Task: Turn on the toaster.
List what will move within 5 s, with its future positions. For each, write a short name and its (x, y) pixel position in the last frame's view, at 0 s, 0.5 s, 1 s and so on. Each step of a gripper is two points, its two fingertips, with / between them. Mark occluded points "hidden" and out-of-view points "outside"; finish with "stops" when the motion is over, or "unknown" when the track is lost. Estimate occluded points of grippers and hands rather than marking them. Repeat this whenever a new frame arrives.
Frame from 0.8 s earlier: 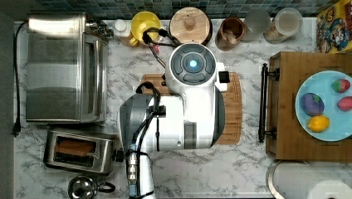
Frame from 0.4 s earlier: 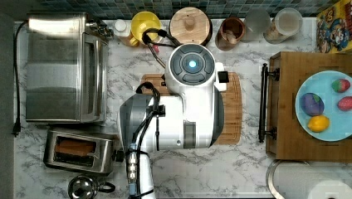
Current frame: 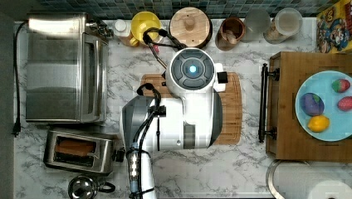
gripper: (183, 91)/(179, 87) (171, 108)/(166, 105) (149, 129)/(144, 127) (131, 141)/(126, 139) (130, 148)/(125, 147) (134, 156)/(129, 155) (131, 159)/(126, 159) (125, 160)/(121, 159) (125, 159)/(120, 159) stops

